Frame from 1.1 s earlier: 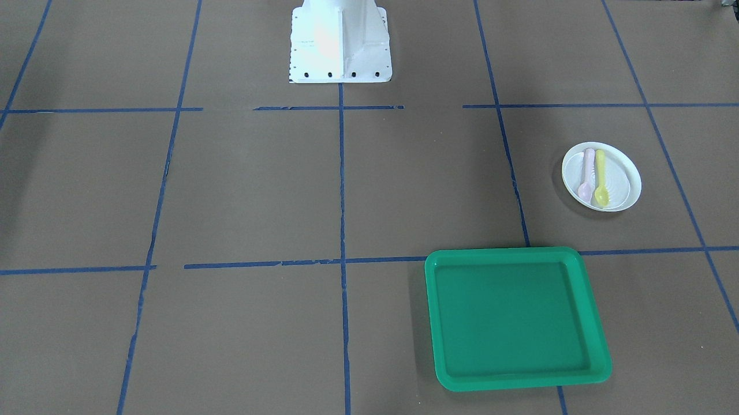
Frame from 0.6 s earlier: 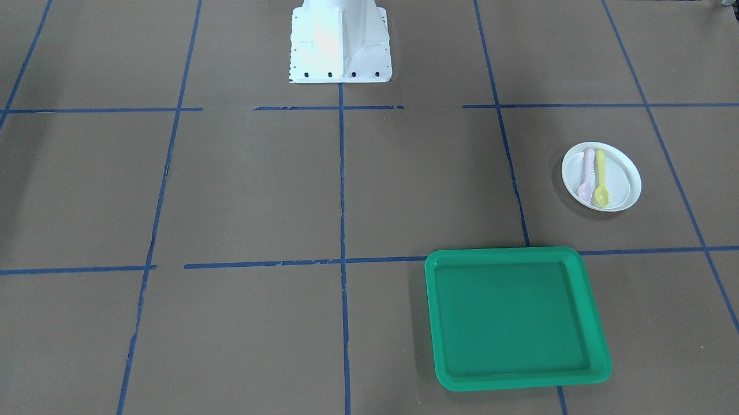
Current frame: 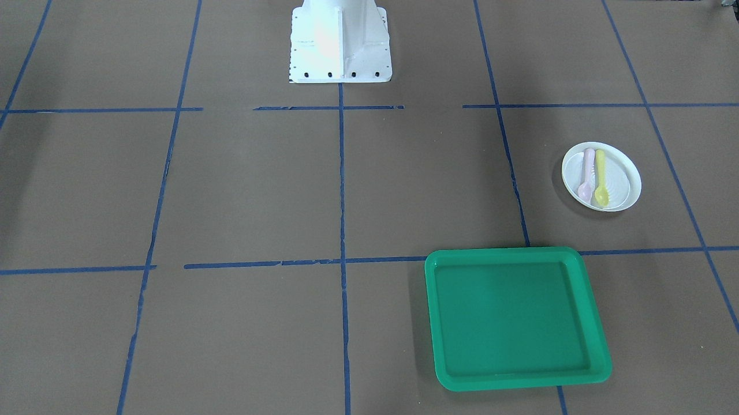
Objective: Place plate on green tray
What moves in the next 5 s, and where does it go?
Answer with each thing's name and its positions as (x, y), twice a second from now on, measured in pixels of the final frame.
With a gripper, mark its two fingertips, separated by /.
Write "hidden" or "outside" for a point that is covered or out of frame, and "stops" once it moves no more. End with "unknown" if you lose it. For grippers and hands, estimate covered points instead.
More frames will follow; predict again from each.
white plate with spoons: (602, 176) (602, 176) (602, 176) (602, 176) (602, 176) (602, 177) (602, 183) (592, 182) (568, 190) (543, 240) (529, 275)
robot's left gripper: outside outside (730, 143)/(691, 138) (689, 150)/(655, 146) (667, 171)/(636, 169) (655, 182)/(627, 181) (639, 186)/(633, 185) (630, 183)/(629, 183) (603, 182)/(603, 182) (576, 233)/(576, 233) (570, 276)/(569, 276)

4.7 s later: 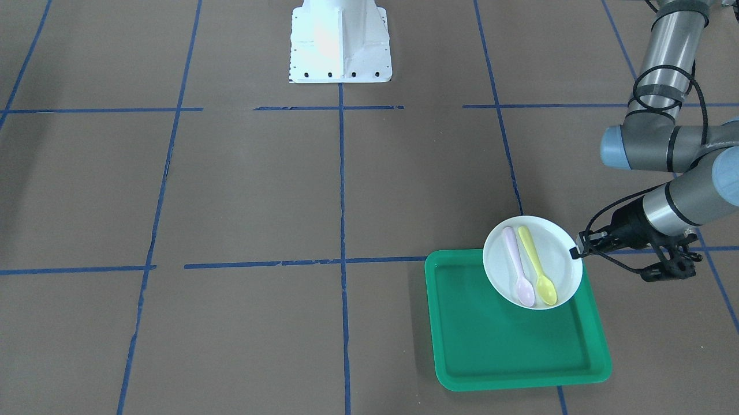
white plate with spoons: (532, 262) (526, 285) (520, 308) (517, 316) stops
robot's left gripper: (573, 255)/(572, 255) (568, 285)/(566, 285) (560, 300)/(559, 300) (565, 305)/(549, 308) (579, 278)/(552, 282) (648, 233)/(616, 233) outside/(723, 188) outside outside stops

